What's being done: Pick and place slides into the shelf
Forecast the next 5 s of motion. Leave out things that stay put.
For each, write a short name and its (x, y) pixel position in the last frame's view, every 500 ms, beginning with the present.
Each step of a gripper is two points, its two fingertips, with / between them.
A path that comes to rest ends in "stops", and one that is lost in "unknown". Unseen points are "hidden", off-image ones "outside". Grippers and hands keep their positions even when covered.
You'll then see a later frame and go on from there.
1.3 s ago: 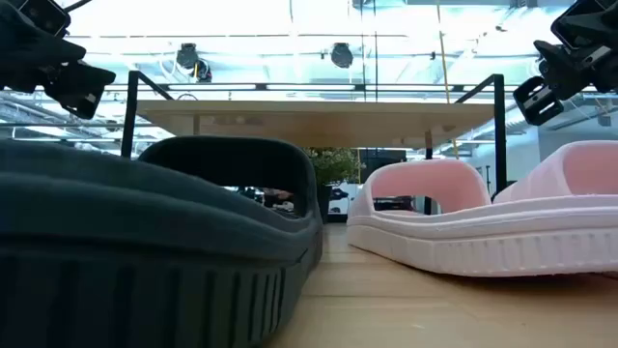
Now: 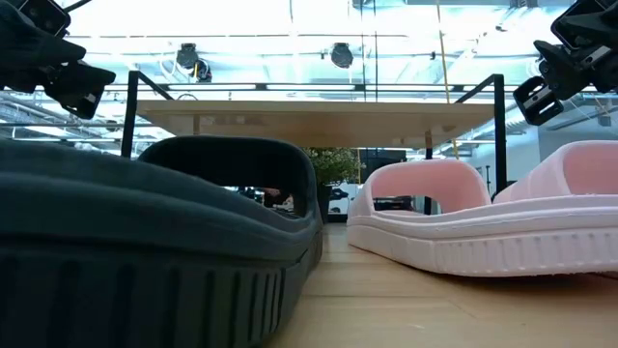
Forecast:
robot's left gripper: (109, 77)/(80, 56) (109, 77)/(80, 56) (109, 77)/(80, 56) (110, 77)/(80, 56) outside outside outside outside outside (21, 23)/outside (121, 75)/(118, 66)
robot's right gripper: (564, 45)/(541, 64) (564, 45)/(541, 64) (564, 37)/(541, 58) outside outside outside outside outside outside outside outside

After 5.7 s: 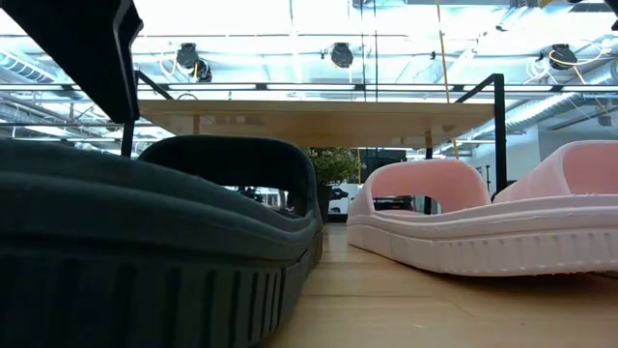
black slide sandal: (154, 244) (154, 244) (154, 244) (154, 244) (154, 244) (154, 244) (154, 244) (154, 244) (154, 244) (193, 241) (231, 238)
robot's left gripper: (141, 126)/(134, 130) (163, 152)/(161, 161) (164, 151)/(162, 162) (158, 153)/(162, 161) (146, 159)/(143, 166) (153, 172)/(151, 183) (136, 170)/(134, 188) (147, 184)/(147, 205) (144, 184)/(148, 205) (145, 196)/(146, 197) (116, 159)/(116, 159)

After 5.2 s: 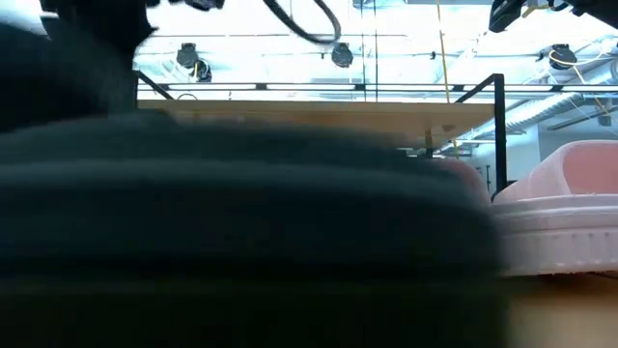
black slide sandal: (246, 237) (290, 230) stops
black slide sandal: (53, 106) (82, 52) (202, 11) (255, 3) (277, 4) (270, 1) (249, 15) (250, 27) (258, 11) (247, 18) (224, 53)
robot's left gripper: (114, 134)/(114, 134) (55, 49)/(55, 49) outside outside outside outside (247, 8)/(247, 8) (247, 27)/(247, 27) outside (237, 2)/(237, 2) (224, 53)/(224, 53)
robot's right gripper: outside outside outside outside outside outside outside outside/(455, 1) outside/(455, 11) outside/(455, 11) (452, 12)/(453, 24)

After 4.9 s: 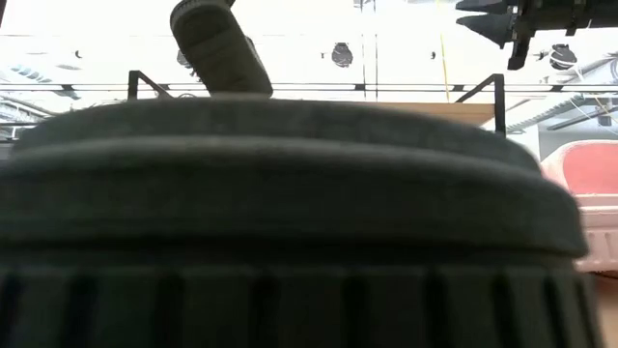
black slide sandal: (223, 50) (230, 64) (234, 67) (229, 62) (230, 48) (235, 33) (240, 19) (246, 13) (252, 20) (258, 14) (265, 12)
robot's left gripper: (224, 53)/(224, 53) (232, 70)/(232, 70) (237, 71)/(237, 71) (237, 65)/(237, 65) (234, 58)/(234, 58) (234, 55)/(234, 55) (239, 21)/(239, 21) outside (250, 10)/(250, 10) outside outside
robot's right gripper: (453, 8)/(454, 20) (444, 20)/(446, 31) (444, 20)/(445, 31) (443, 23)/(445, 33) (442, 10)/(441, 23) (440, 13)/(439, 26) outside/(417, 5) outside outside outside outside

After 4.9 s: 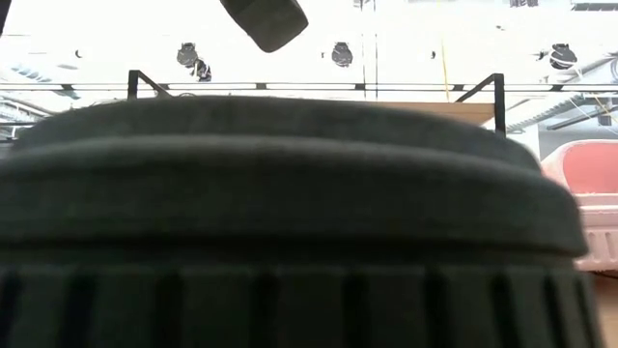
black slide sandal: (263, 13) (274, 10) (272, 8) (275, 9) (287, 5) (294, 4) (296, 2) (283, 0) (288, 2) (255, 12) (223, 23)

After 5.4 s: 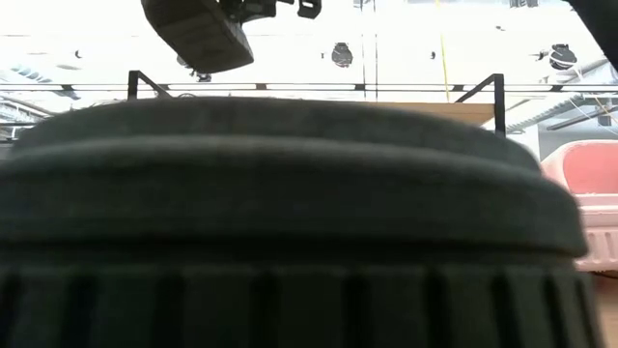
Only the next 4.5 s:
black slide sandal: (197, 31) (202, 56) (205, 68) (203, 76) (203, 82) (198, 81) (195, 76) (192, 71) (189, 70) (184, 73)
wooden shelf with black metal frame: (315, 147) (315, 147) (315, 147) (315, 147) (313, 147) (307, 146) (306, 146) (308, 146) (305, 146) (298, 147)
robot's right gripper: (237, 19)/(237, 19) (240, 52)/(240, 52) (241, 69)/(241, 69) (239, 82)/(239, 82) (244, 93)/(245, 93) (242, 101)/(242, 101) (237, 90)/(237, 90) (233, 82)/(233, 82) (230, 84)/(230, 84) (227, 98)/(227, 99)

